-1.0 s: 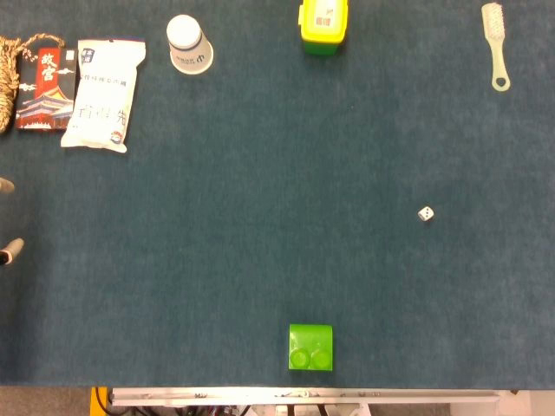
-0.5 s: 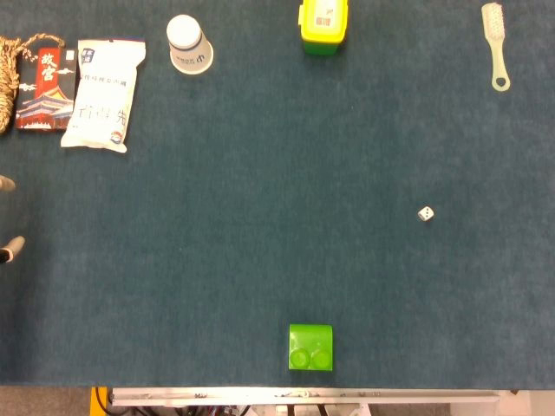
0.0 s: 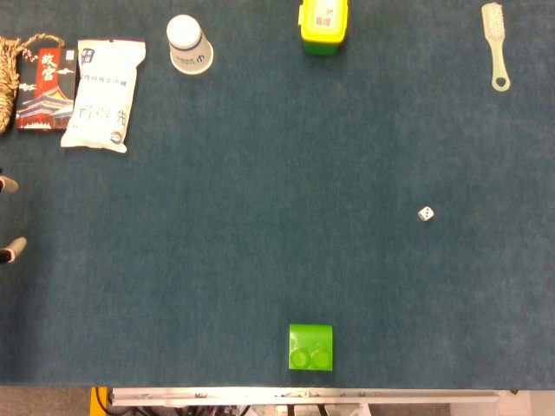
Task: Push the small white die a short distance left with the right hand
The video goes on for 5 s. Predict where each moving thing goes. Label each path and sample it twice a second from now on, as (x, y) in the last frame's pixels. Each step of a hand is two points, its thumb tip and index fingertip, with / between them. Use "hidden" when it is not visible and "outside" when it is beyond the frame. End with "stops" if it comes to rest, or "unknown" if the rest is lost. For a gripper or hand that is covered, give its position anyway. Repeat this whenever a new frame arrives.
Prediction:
small white die: (426, 213) (426, 213) (426, 213) (426, 213) (426, 213) (426, 213) (425, 214) (423, 213) (415, 209) (402, 200) (394, 198)
left robot hand: (23, 240)/(16, 188) (19, 243)/(11, 191) (16, 244)/(7, 191) (11, 244)/(2, 191) (7, 244)/(0, 191) (3, 244)/(0, 191) outside outside outside outside outside
right robot hand: outside (527, 222)/(512, 219) (511, 227)/(499, 227) (493, 228)/(482, 228) (477, 225)/(466, 221) (456, 227)/(446, 223) (450, 226)/(438, 222) (445, 224)/(434, 221) (439, 219)/(427, 215) (430, 214)/(410, 205) (420, 212)/(401, 200)

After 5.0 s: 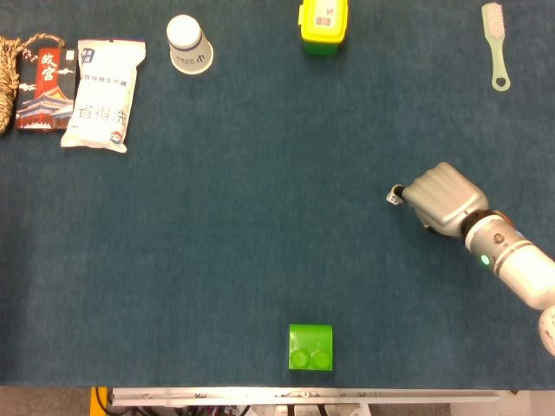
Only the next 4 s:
small white die: (394, 198) (393, 198) (393, 198) (393, 198) (390, 199) (385, 204) (381, 207) stops
right robot hand: (420, 212)/(401, 200) (423, 207)/(403, 195) (424, 204)/(405, 192) (421, 204)/(402, 192) (417, 206)/(397, 194) (412, 210)/(391, 198) (410, 214)/(386, 201) (438, 211)/(411, 191) (517, 196)/(488, 159)

